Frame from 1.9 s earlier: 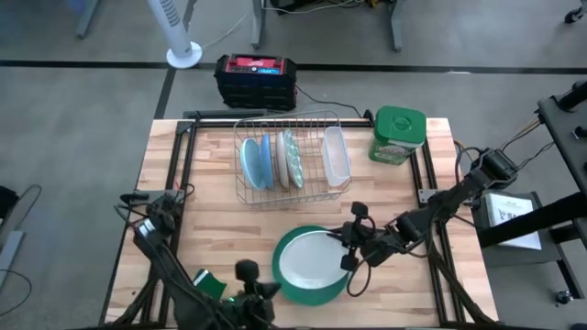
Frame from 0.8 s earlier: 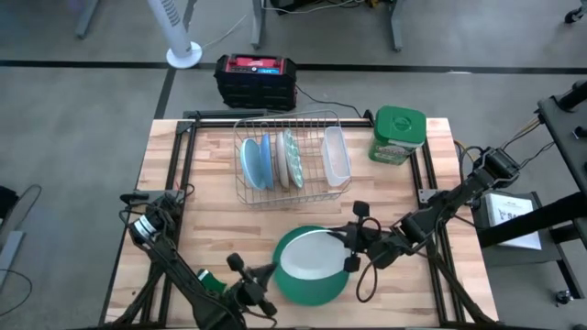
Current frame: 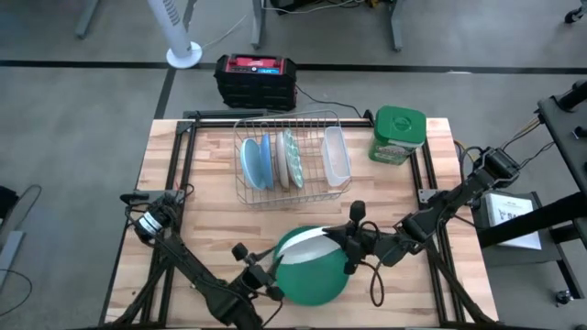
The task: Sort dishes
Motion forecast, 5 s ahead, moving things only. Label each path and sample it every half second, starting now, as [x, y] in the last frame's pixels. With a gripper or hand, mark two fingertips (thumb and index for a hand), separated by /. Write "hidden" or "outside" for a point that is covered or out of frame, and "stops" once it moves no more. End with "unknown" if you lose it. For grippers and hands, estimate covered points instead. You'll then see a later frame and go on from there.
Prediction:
white plate: [311, 246] [308, 248] [308, 250] [309, 252] [309, 254] [323, 244] [341, 231] [347, 203] [337, 173] [324, 155] [322, 145]
robot's left gripper: [276, 248]/[282, 255] [280, 245]/[287, 254] [286, 250]/[287, 252] [286, 250]/[288, 252] [290, 253]/[291, 255] [290, 255]/[293, 259] [284, 252]/[291, 260] [279, 243]/[285, 251] [274, 228]/[279, 234] [262, 214]/[266, 220] [259, 212]/[262, 217]
robot's right gripper: [323, 230]/[323, 230] [319, 240]/[319, 240] [319, 239]/[319, 239] [322, 240]/[323, 232] [325, 241]/[325, 233] [327, 236]/[327, 233] [350, 220]/[349, 217] [359, 184]/[358, 181] [343, 155]/[342, 153] [330, 134]/[329, 132] [326, 130]/[325, 129]

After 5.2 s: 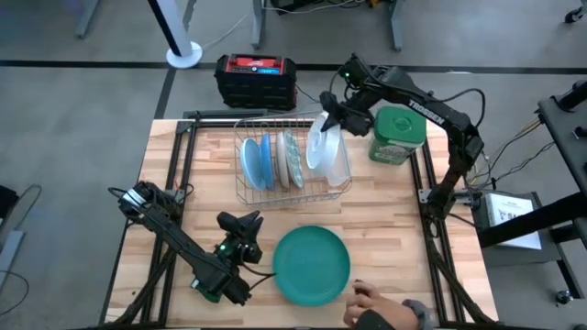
white plate: [324, 143] [322, 145] [317, 148] [316, 150] [316, 148] [320, 149] [320, 151] stops
human hand: [366, 288]/[353, 285] [355, 292]/[342, 292] [346, 292]/[330, 291] [342, 291]/[326, 290] [348, 291]/[332, 289] [350, 291]/[334, 289] [348, 291]/[333, 289] [348, 291]/[333, 289] [350, 291]/[335, 289] [352, 291]/[337, 289] [358, 291]/[344, 290]
robot's right gripper: [325, 132]/[323, 131] [324, 135]/[323, 134] [317, 140]/[315, 139] [315, 142]/[313, 141] [316, 139]/[314, 139] [320, 142]/[318, 141] [319, 143]/[317, 143] stops

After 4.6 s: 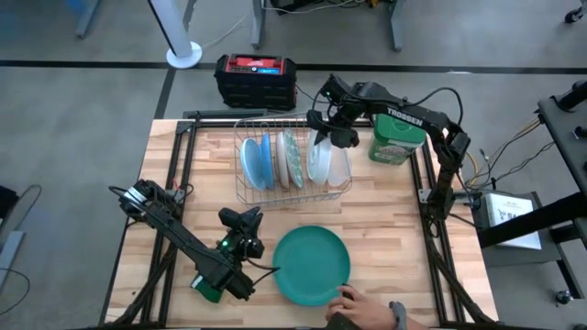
white plate: [319, 154] [319, 154] [320, 155] [320, 155] [317, 154] [313, 153] [311, 155] [302, 156] stops
human hand: [352, 291]/[338, 289] [359, 291]/[345, 291] [366, 291]/[353, 292] [372, 291]/[360, 294] [370, 291]/[358, 294] [374, 289]/[361, 292] [395, 293]/[382, 296] [418, 310]/[406, 315] outside outside outside
robot's left gripper: [259, 207]/[262, 212] [259, 207]/[262, 212] [259, 207]/[262, 212] [259, 207]/[262, 212] [259, 207]/[262, 212] [259, 207]/[262, 212] [259, 207]/[262, 213] [260, 207]/[263, 212] [269, 211]/[273, 217] [275, 225]/[279, 232] [279, 267]/[281, 275]
robot's right gripper: [319, 147]/[315, 145] [320, 147]/[314, 144] [321, 148]/[314, 144] [323, 145]/[316, 140] [319, 138]/[312, 132] [316, 137]/[310, 133] [325, 126]/[319, 120] [337, 104]/[336, 97] [335, 128]/[335, 127] [342, 159]/[342, 159] [354, 219]/[354, 219]

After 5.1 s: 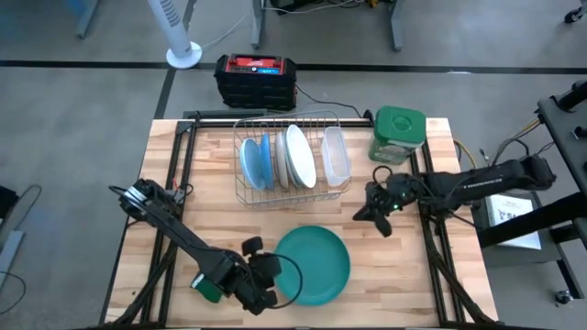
large green plate: [311, 266] [311, 266] [312, 266] [319, 267] [335, 268] [342, 231] [331, 182] [320, 132] [312, 96] [317, 113] [309, 115]
human hand: outside outside outside outside outside outside outside outside [423, 305]/[406, 315] [406, 294]/[391, 325] [382, 296]/[373, 327]
robot's left gripper: [276, 265]/[278, 273] [271, 264]/[273, 271] [274, 264]/[276, 271] [278, 262]/[280, 269] [277, 256]/[278, 264] [272, 215]/[274, 222] [264, 205]/[267, 211] [256, 190]/[259, 195] [246, 180]/[251, 186] stops
robot's right gripper: [353, 219]/[353, 219] [351, 234]/[353, 230] [337, 243]/[341, 237] [334, 243]/[335, 240] [343, 239]/[343, 238] [359, 189]/[359, 189] [380, 120]/[380, 120] [350, 78]/[350, 78] [334, 65]/[334, 65] [331, 95]/[331, 95] [327, 105]/[327, 105]

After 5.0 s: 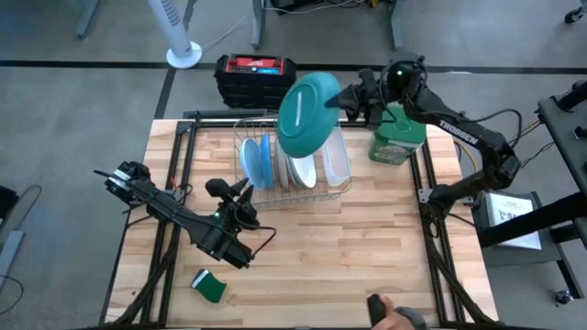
large green plate: [309, 115] [296, 113] [323, 115] [335, 131] [330, 143] [329, 146] [327, 147] [326, 148] [324, 151] [322, 157] [323, 159]
human hand: [382, 296]/[373, 327] [371, 287]/[353, 325] [405, 292]/[390, 327] [405, 300]/[397, 328] [372, 289]/[361, 322] [368, 287]/[355, 296] [366, 286]/[352, 285] [361, 287]/[346, 288] [354, 292]/[338, 293] [355, 292]/[340, 292] [368, 294]/[352, 300]
robot's right gripper: [327, 105]/[327, 105] [314, 102]/[314, 102] [336, 106]/[336, 106] [345, 120]/[345, 120] [334, 131]/[334, 131] [328, 136]/[328, 136] [324, 135]/[324, 135] [324, 136]/[323, 136] [317, 142]/[317, 142] [318, 141]/[316, 140] [320, 140]/[316, 134]

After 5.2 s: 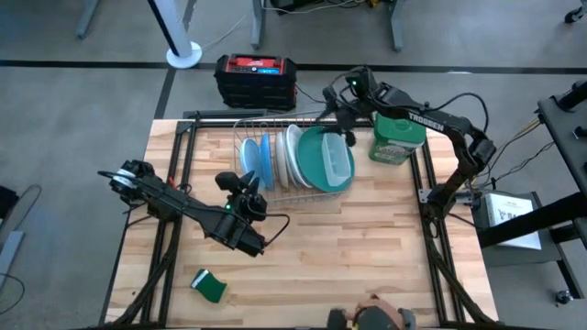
human hand: [375, 297]/[359, 307] [371, 303]/[352, 305] [368, 305]/[349, 307] [365, 306]/[345, 308] [366, 305]/[344, 307] [363, 310]/[340, 313] [358, 313]/[325, 320] [356, 315]/[323, 324] [358, 315]/[325, 324] [360, 314]/[328, 323] [361, 313]/[330, 322]
robot's right gripper: [317, 133]/[312, 125] [306, 129]/[304, 120] [303, 135]/[301, 127] [301, 136]/[301, 133] [300, 133]/[300, 133] [300, 139]/[298, 134] [298, 145]/[295, 135] [297, 149]/[294, 142] [296, 146]/[296, 146] [296, 141]/[296, 141] [300, 143]/[298, 138]

